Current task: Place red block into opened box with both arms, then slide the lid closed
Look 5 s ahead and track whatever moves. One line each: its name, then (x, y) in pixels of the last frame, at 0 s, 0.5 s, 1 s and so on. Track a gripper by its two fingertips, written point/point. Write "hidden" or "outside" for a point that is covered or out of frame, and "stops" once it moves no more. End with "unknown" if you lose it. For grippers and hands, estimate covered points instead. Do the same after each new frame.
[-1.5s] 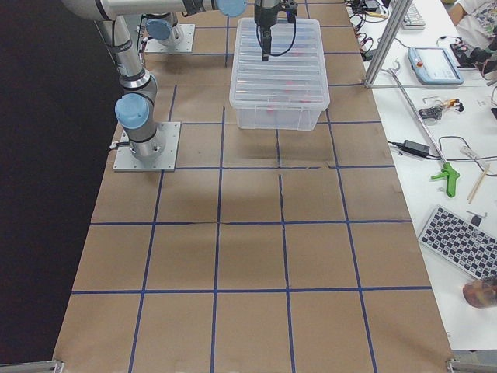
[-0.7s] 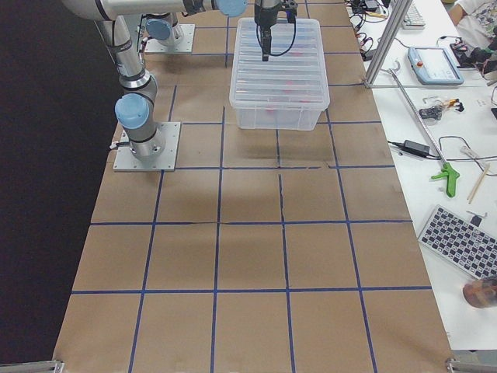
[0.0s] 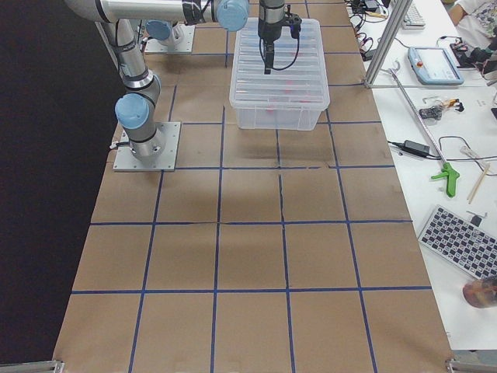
clear ribbed plastic lid: (280, 64) (280, 64) (280, 64) (280, 64) (281, 67) (281, 73) (280, 79) (280, 85) (279, 90) (279, 95) (278, 100)
robot's right gripper: (266, 57)/(267, 72) (271, 79)/(271, 96) (270, 99)/(271, 115) (270, 107)/(270, 123) (271, 111)/(273, 128) (272, 112)/(274, 129) (271, 120)/(274, 138) (270, 130)/(273, 149) (268, 142)/(270, 161) (265, 149)/(267, 169) (269, 145)/(270, 165)

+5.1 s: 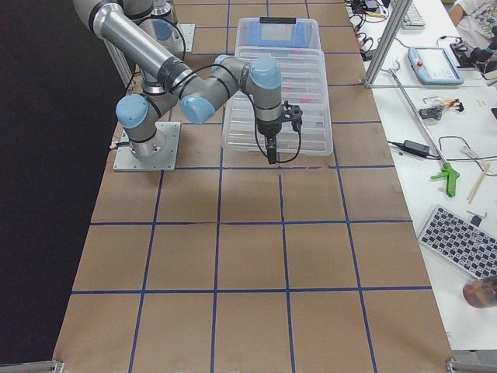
robot's left gripper: outside outside outside outside/(266, 2) (282, 10)/(268, 13) (284, 20)/(269, 22) (284, 26)/(270, 27) (282, 31)/(270, 31) (280, 29)/(275, 29) (281, 8)/(275, 8) outside
robot's right gripper: (272, 141)/(274, 161) (283, 100)/(285, 118) (282, 53)/(283, 69) (273, 31)/(272, 46) (273, 34)/(273, 50) (273, 38)/(273, 53) stops

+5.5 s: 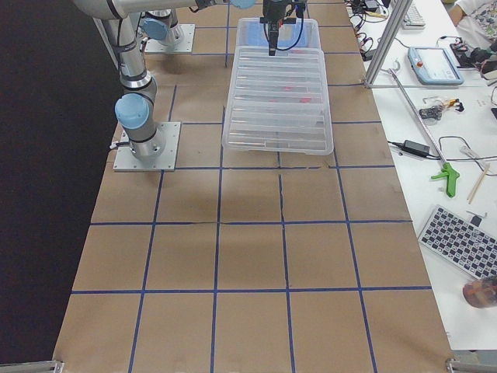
robot's left gripper: (280, 21)/(273, 20) (278, 43)/(271, 42) (280, 57)/(274, 56) (284, 55)/(271, 55) (291, 31)/(274, 32) (290, 4)/(274, 8) outside outside outside stops
robot's right gripper: (272, 41)/(272, 56) (272, 41)/(272, 56) (272, 40)/(272, 56) (272, 40)/(272, 56) (272, 41)/(272, 56) (278, 60)/(277, 76) (278, 109)/(278, 128) (276, 151)/(276, 172) (273, 164)/(272, 185) (270, 163)/(268, 183) (272, 150)/(272, 170)

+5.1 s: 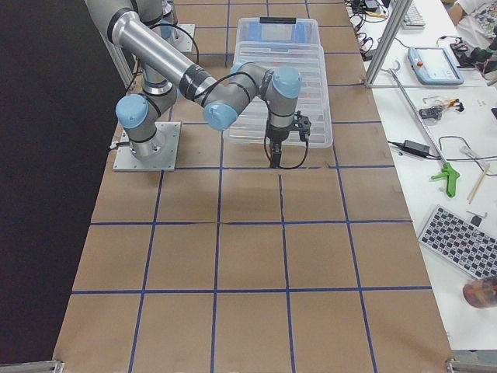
clear ribbed plastic lid: (278, 94) (277, 89) (277, 85) (277, 81) (278, 77) (278, 73) (279, 69) (279, 66) stops
robot's right gripper: (272, 148)/(272, 168) (267, 142)/(268, 161) (267, 136)/(269, 155) (269, 130)/(272, 148) (270, 126)/(273, 144) (270, 121)/(274, 139) (271, 117)/(275, 135) (271, 112)/(276, 130) (271, 109)/(276, 126) (275, 104)/(281, 122) (277, 73)/(281, 90)

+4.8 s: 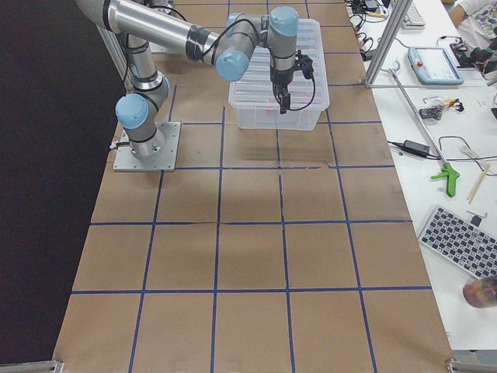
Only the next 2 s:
robot's right gripper: (278, 92)/(283, 109) (275, 54)/(277, 71) (272, 42)/(273, 58) stops

